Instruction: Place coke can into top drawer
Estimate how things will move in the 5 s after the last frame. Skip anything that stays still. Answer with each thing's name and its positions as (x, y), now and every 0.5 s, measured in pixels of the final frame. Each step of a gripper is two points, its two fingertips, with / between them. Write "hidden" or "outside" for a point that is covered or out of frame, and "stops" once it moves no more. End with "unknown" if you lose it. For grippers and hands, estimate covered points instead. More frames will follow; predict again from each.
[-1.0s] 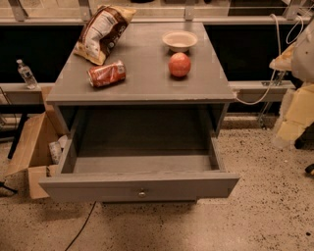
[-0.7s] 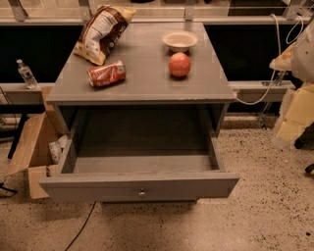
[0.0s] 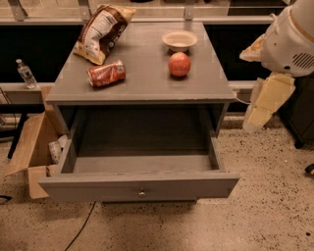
robot gripper: (249, 129)/(241, 56) (223, 119)/(216, 51) (214, 116)/(207, 49) (186, 99)/(174, 40) (158, 87)/(146, 34) (148, 86)/(135, 34) (140, 87)/(127, 38) (132, 90)/(120, 44) (124, 92)/(113, 50) (120, 88)/(113, 56) (117, 85)/(112, 63)

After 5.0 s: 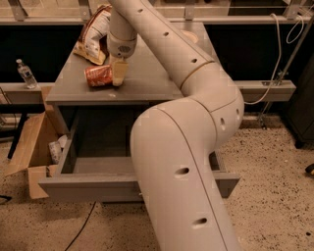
red coke can: (104, 75) (110, 78) (116, 82) (121, 86) (123, 92) (131, 108) (138, 125) (144, 136) (147, 135) (149, 136) (150, 142)
robot gripper: (117, 85)/(112, 63) (122, 89)/(119, 67) (128, 93)/(125, 71) (133, 98)/(131, 75) (136, 104)/(134, 80) (142, 122)/(142, 99) (149, 140)/(150, 118) (152, 151)/(155, 131) (152, 150)/(157, 131) (152, 150)/(158, 132) (151, 153)/(157, 136)

